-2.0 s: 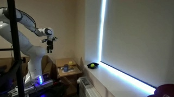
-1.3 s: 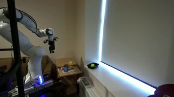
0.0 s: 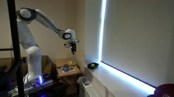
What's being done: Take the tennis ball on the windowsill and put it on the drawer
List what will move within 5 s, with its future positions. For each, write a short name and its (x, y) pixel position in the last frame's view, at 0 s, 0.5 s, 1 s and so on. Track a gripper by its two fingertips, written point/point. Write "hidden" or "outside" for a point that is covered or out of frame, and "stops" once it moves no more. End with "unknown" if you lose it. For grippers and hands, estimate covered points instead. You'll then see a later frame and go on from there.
gripper: (74, 54)/(76, 52) (78, 53)/(79, 51) (84, 54)/(86, 51) (88, 55)/(91, 51) (88, 60)/(92, 58) (86, 60)/(90, 58) (87, 62)/(91, 60) (91, 64)/(94, 62) (90, 66)/(94, 64) stops

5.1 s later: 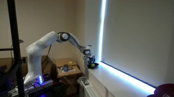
yellow-green tennis ball: (93, 65) (92, 59) (89, 56) (80, 61) (74, 62) (70, 64) (69, 66) (70, 66) (71, 67) (71, 68) (72, 68)
gripper: (91, 66)/(94, 64) (91, 59)/(94, 58) (88, 55)/(91, 55) (79, 60)/(81, 61) (74, 61)/(76, 61) (68, 64)/(69, 64) (69, 66)/(70, 66) (69, 66)/(71, 65) (71, 67)/(72, 66) stops

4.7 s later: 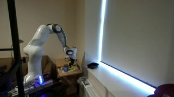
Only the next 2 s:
yellow-green tennis ball: (71, 67) (73, 68) (74, 70) stops

